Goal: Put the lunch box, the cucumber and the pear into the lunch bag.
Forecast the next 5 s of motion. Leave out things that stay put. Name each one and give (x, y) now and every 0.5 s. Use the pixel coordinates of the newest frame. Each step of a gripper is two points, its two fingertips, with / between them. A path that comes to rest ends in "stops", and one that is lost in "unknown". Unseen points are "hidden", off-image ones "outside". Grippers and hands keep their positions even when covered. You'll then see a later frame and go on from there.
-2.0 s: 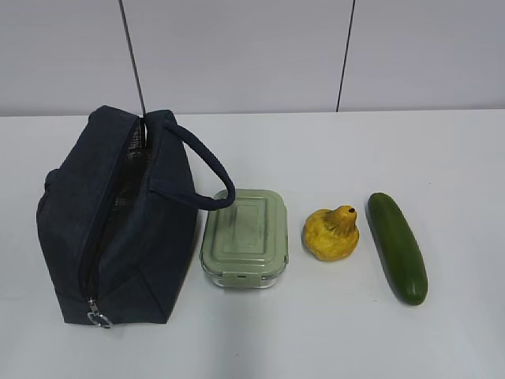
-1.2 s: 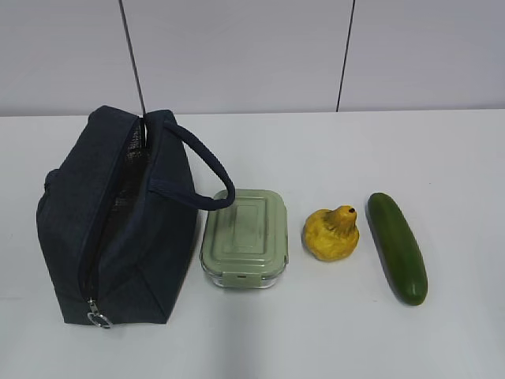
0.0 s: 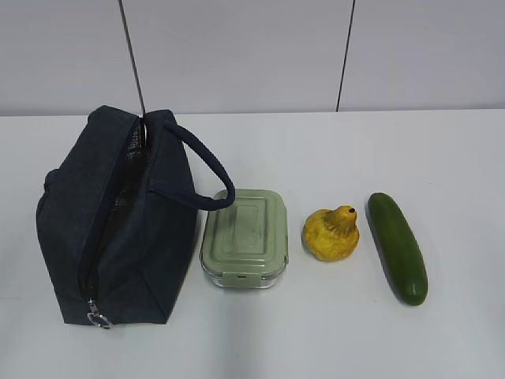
green cucumber: (398, 249) (398, 249) (398, 249) (398, 249) (398, 249) (398, 249) (398, 249) (400, 248) (397, 221) (310, 114) (183, 110)
robot's left gripper: outside outside (29, 182)/(54, 186) (49, 201)/(72, 205) (65, 205)/(66, 206) stops
robot's right gripper: outside outside outside (471, 222)/(502, 220) (437, 239)/(465, 237) (397, 226)/(430, 224) (381, 227)/(415, 223) (379, 251)/(411, 247) (386, 232)/(415, 228) (293, 115)/(323, 115) (105, 95)/(144, 99)

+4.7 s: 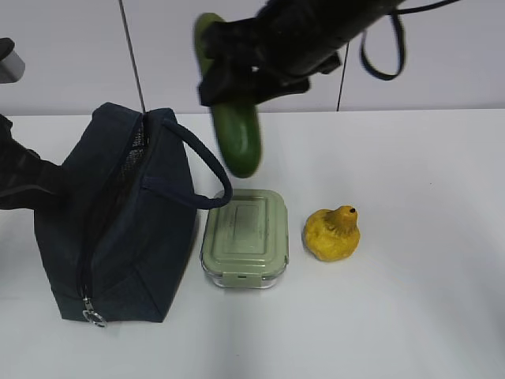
green-lidded lunch box: (244, 238) (244, 238) (246, 239) (252, 240) stops
yellow pear: (331, 234) (331, 234) (331, 234) (331, 234) (331, 234) (331, 234) (331, 234) (331, 234) (331, 234) (336, 209) (268, 167)
green cucumber: (228, 96) (158, 119) (120, 144) (154, 174) (160, 186) hidden hidden hidden hidden hidden hidden
robot's right gripper: (206, 96)/(239, 98) (84, 96)/(122, 103) (99, 154)/(133, 153) (143, 185)/(176, 181) (131, 178)/(174, 170) (222, 126)/(261, 108) (311, 142)/(349, 128) (320, 223)/(355, 208) (319, 217)/(350, 205) (331, 222)/(343, 217) (279, 96)/(292, 92)

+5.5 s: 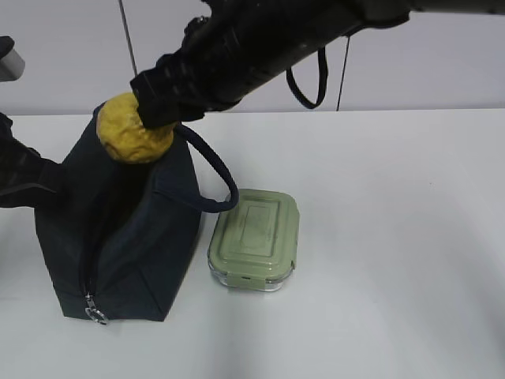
green-lidded lunch box: (253, 239) (253, 239) (253, 239) (253, 239) (253, 239) (253, 239) (253, 239) (251, 231) (255, 168) (258, 105) (234, 114)
yellow pear: (135, 128) (137, 178) (133, 206) (131, 205) hidden hidden hidden hidden hidden hidden hidden
robot's right gripper: (146, 111)/(160, 107) (144, 159)/(162, 153) (151, 133)/(186, 124) (295, 183)/(320, 196) (283, 220)/(304, 237) (276, 227)/(300, 246) (270, 217)/(294, 234) (265, 232)/(282, 247) (275, 226)/(290, 239) (294, 129)/(308, 143) (168, 46)/(192, 59)

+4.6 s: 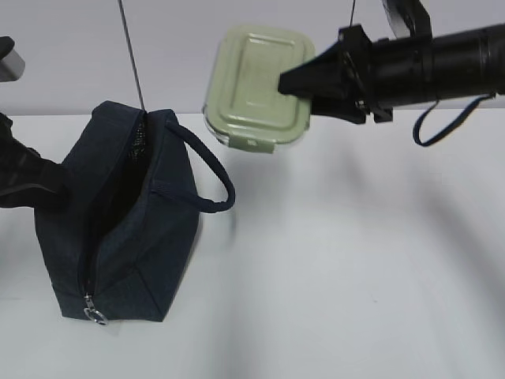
dark blue lunch bag: (122, 214) (126, 214) (130, 214) (131, 214) (130, 213) (128, 212) (128, 212) (127, 212) (131, 203) (129, 204) (138, 199)
green-lidded lunch box: (259, 87) (224, 124) (190, 161) (162, 181) (138, 206) (127, 221) (126, 220) (127, 219) (130, 211) (127, 213) (135, 207)
robot's left gripper: (66, 201)/(67, 201) (66, 200)/(67, 200) (66, 200)/(67, 200) (66, 198)/(68, 198) (66, 197)/(67, 197) (67, 197)/(68, 197) (67, 197)/(68, 197) (67, 197)/(68, 198) (66, 196)/(67, 196) (63, 178)/(64, 178) (73, 185)/(75, 185)
robot's right gripper: (278, 86)/(292, 103) (150, 46)/(178, 58) (162, 129)/(187, 133) (189, 174)/(214, 173) (124, 183)/(155, 181) (131, 154)/(167, 147) (178, 170)/(211, 158) (192, 183)/(196, 182) (176, 144)/(176, 144) (179, 168)/(180, 168) (183, 170)/(183, 170)

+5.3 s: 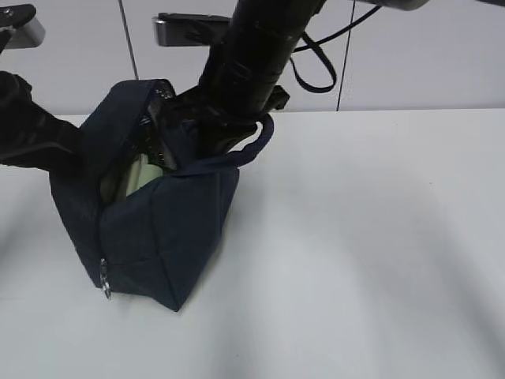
dark blue lunch bag: (145, 193) (189, 203) (194, 206) (200, 208) stops
green-lidded lunch box: (142, 201) (185, 209) (190, 212) (194, 216) hidden hidden hidden hidden hidden hidden hidden
robot's left gripper: (79, 166)/(81, 167) (119, 170)/(121, 170) (106, 155)/(125, 158) (99, 140)/(118, 144) (60, 133)/(82, 140) (35, 151)/(57, 159) (38, 158)/(59, 164) stops
robot's right gripper: (203, 157)/(204, 157) (244, 181)/(244, 181) (216, 170)/(251, 160) (204, 141)/(242, 133) (151, 139)/(193, 120) (146, 304)/(188, 262) (153, 300)/(194, 264) (148, 345)/(186, 311) (136, 340)/(168, 313) (135, 329)/(164, 305) (130, 321)/(157, 300)

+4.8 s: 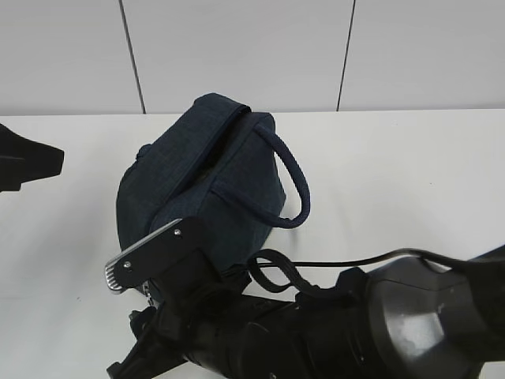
dark blue lunch bag: (201, 208) (201, 207) (201, 207) (201, 207) (201, 206) (201, 206) (201, 205) (201, 201) (201, 197) (202, 192) (211, 189)
robot's right gripper: (136, 325)/(163, 303) (129, 311)/(140, 303) (133, 323)/(134, 323) (125, 350)/(150, 327) (125, 333)/(157, 306) (128, 341)/(161, 313) (145, 340)/(179, 310) (138, 333)/(175, 299) (118, 322)/(155, 290) (103, 302)/(142, 274) (124, 300)/(163, 275)

